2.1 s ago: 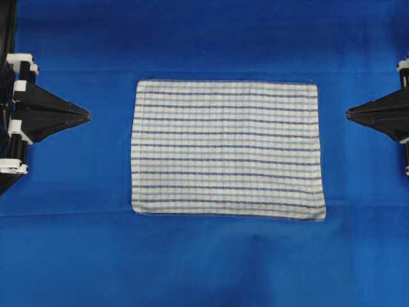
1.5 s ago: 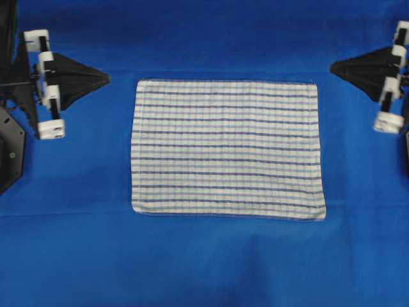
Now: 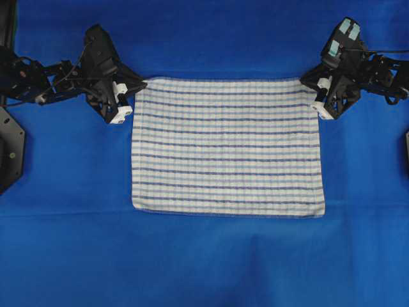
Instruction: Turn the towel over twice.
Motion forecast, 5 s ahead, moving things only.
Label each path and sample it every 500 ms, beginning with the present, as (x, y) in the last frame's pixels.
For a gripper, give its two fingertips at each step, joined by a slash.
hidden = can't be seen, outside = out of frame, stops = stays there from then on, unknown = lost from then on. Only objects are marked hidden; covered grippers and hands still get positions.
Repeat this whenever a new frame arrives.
blue-striped white towel: (226, 146) (227, 124) (223, 65) (219, 23) (218, 37) (217, 93) (214, 118) (214, 128) (215, 135) stops
robot's left gripper: (141, 75)/(144, 79) (144, 58)/(146, 61) outside outside (110, 17)/(112, 22) (121, 109)/(122, 113) (123, 168)/(122, 172) (130, 187)/(130, 192) (132, 176)/(127, 204) (134, 169)/(127, 205) (122, 125)/(118, 164)
robot's right gripper: (304, 86)/(309, 77) (305, 62)/(312, 52) outside outside (325, 32)/(331, 17) (316, 124)/(319, 111) (311, 176)/(313, 163) (308, 192)/(309, 180) (303, 199)/(306, 175) (298, 203)/(300, 166) (303, 155)/(304, 110)

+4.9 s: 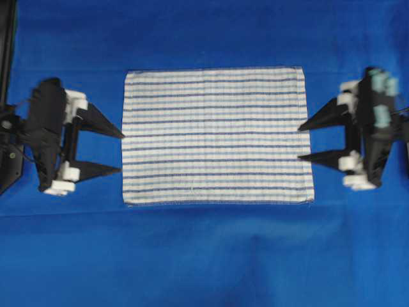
blue-striped white towel: (215, 136) (215, 136) (215, 136) (215, 136) (215, 136) (215, 135) (215, 121) (215, 75) (215, 26) (216, 21) (216, 78)
robot's left gripper: (128, 134)/(124, 173) (101, 103)/(98, 145) (108, 68)/(115, 105) (122, 57)/(134, 92) (133, 54)/(147, 85) (137, 68)/(139, 72) (139, 57)/(141, 60) (129, 3)/(131, 7) outside outside (121, 85)/(121, 90)
robot's right gripper: (299, 167)/(299, 124) (309, 132)/(312, 86) (298, 91)/(313, 53) (292, 83)/(309, 53) (288, 86)/(305, 58) (293, 77)/(299, 67) (294, 76)/(300, 65) (302, 20)/(311, 8) outside (326, 4)/outside (314, 106)/(319, 91)

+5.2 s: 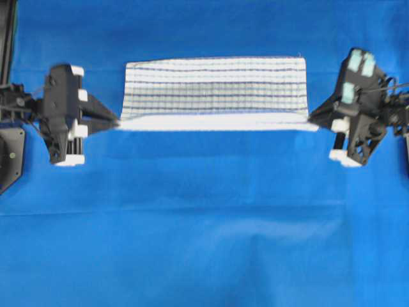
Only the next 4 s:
blue-striped white towel: (215, 99) (214, 120) (214, 129) (215, 135) stops
robot's left gripper: (124, 117)/(124, 122) (129, 170)/(128, 175) (130, 179)/(129, 183) (135, 171)/(130, 194) (138, 164)/(131, 195) (122, 113)/(119, 149) (107, 90)/(107, 127) (69, 77)/(71, 116) (50, 90)/(50, 127)
robot's right gripper: (309, 126)/(313, 112) (305, 177)/(308, 163) (303, 193)/(306, 179) (300, 199)/(305, 170) (297, 193)/(303, 154) (307, 141)/(316, 97) (315, 119)/(326, 72) (360, 97)/(375, 49) (380, 107)/(392, 64)

